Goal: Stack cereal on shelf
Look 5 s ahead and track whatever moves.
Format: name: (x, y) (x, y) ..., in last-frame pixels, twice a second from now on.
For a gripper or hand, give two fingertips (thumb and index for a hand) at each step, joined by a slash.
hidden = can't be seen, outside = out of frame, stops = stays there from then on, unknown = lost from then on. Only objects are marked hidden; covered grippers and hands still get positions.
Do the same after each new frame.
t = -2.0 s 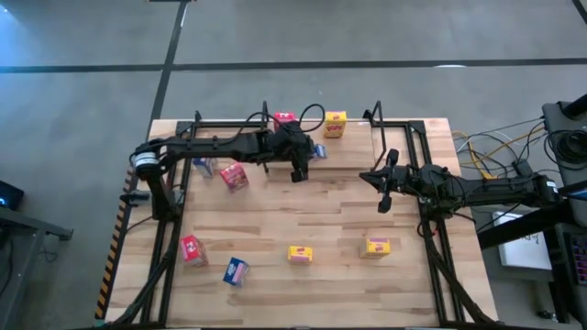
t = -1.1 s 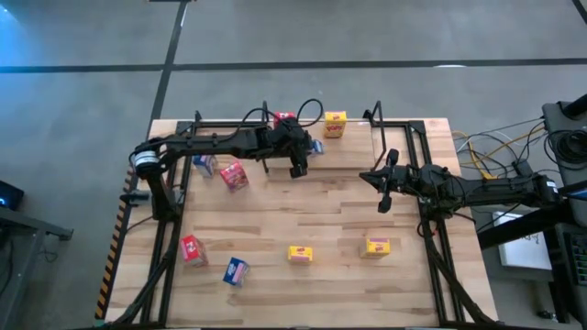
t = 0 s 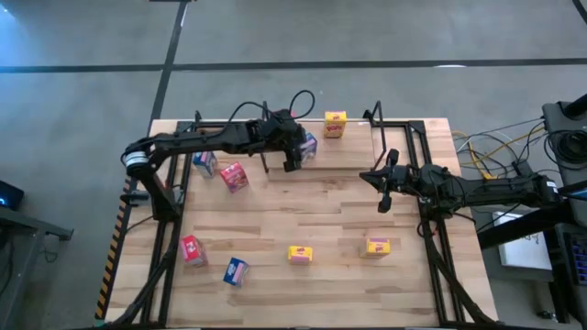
robot's left gripper: (302, 134)/(305, 148) (303, 153)/(305, 168) (303, 157)/(305, 171) (286, 165)/(289, 179) (277, 157)/(280, 172) (269, 141)/(274, 156) stops
robot's right gripper: (359, 175)/(359, 175) (359, 173)/(359, 173) (360, 169)/(360, 169) (343, 163)/(343, 163) (333, 146)/(333, 146) (323, 132)/(323, 132) (309, 126)/(309, 126) (304, 123)/(304, 122) (304, 128)/(305, 116) (313, 145)/(311, 131) (308, 148)/(306, 134)

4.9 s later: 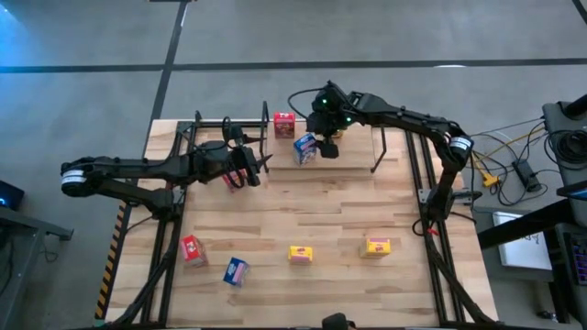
blue cereal box: (305, 148) (304, 149) (305, 149) (305, 151) (306, 144) (308, 134) (310, 129) stops
robot's right gripper: (309, 146)/(306, 132) (305, 147)/(303, 134) (305, 145)/(304, 130) (306, 152)/(303, 137) (305, 150)/(304, 140) (308, 135)/(308, 127) (312, 124)/(312, 117) (313, 125)/(313, 116) (313, 126)/(313, 118) (313, 128)/(314, 116) (329, 124)/(330, 110)

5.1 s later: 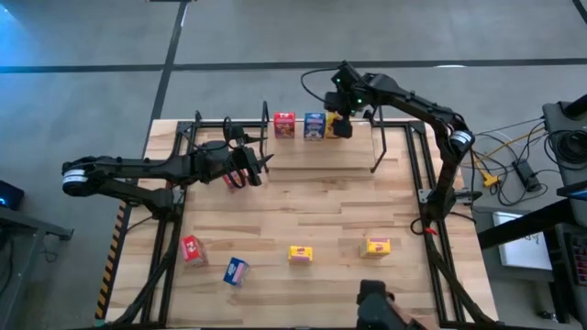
yellow cereal box: (335, 125) (335, 125) (335, 125) (338, 126) (342, 125) (345, 125) stops
operator's hand: (382, 310)/(388, 298) (384, 307)/(390, 295) (387, 308)/(392, 296) (392, 311)/(398, 301) (395, 312)/(402, 301) (398, 313)/(404, 302) (400, 314)/(407, 303) stops
robot's right gripper: (331, 124)/(333, 111) (333, 123)/(335, 110) (334, 124)/(336, 113) (339, 124)/(340, 116) (344, 124)/(345, 116) (348, 125)/(349, 117) (347, 124)/(348, 116) (350, 127)/(350, 119) (349, 127)/(350, 118) stops

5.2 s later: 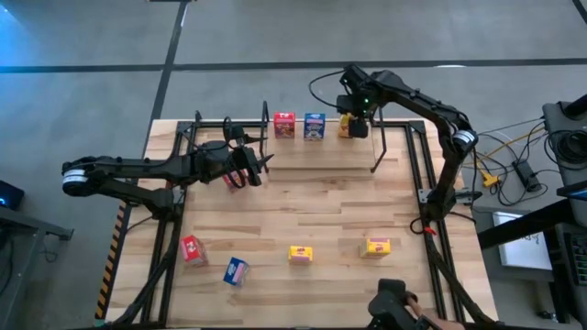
robot's right gripper: (350, 125)/(351, 112) (340, 117)/(343, 104) (315, 121)/(317, 109) (314, 121)/(316, 109) (314, 126)/(316, 115) (314, 124)/(315, 116) (317, 118)/(317, 110) stops

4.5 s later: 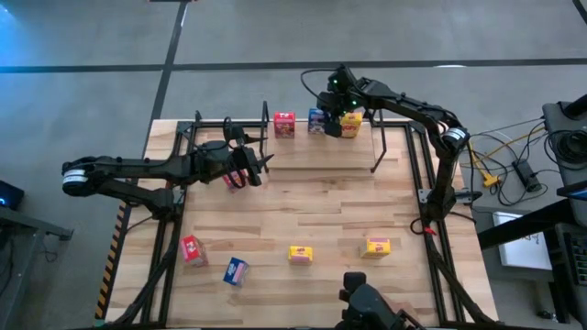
robot's right gripper: (318, 121)/(319, 112) (318, 121)/(319, 108) (315, 128)/(317, 114) (310, 187)/(309, 173) (334, 235)/(334, 222) (373, 252)/(374, 237) (368, 251)/(369, 233) (371, 248)/(370, 231) (378, 252)/(376, 234) (377, 256)/(377, 238) (376, 253)/(376, 241)

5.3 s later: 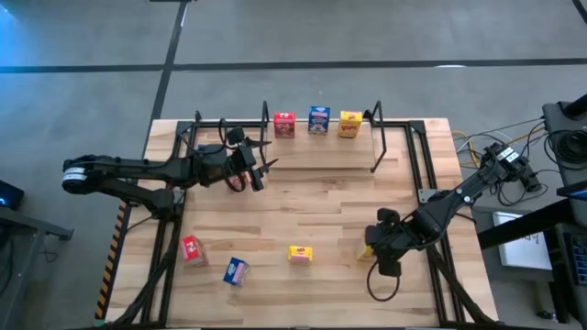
yellow cereal box: (371, 250) (357, 204) (342, 159) (347, 145) (349, 141) (348, 145) (348, 143) stops
robot's right gripper: (373, 255)/(373, 243) (343, 220)/(344, 209) (340, 160)/(341, 149) (349, 144)/(350, 135) (347, 140)/(348, 131) (348, 144)/(348, 135) (347, 144)/(348, 135) (346, 141)/(347, 132) (347, 141)/(347, 132) (346, 142)/(347, 131) (348, 139)/(351, 125)

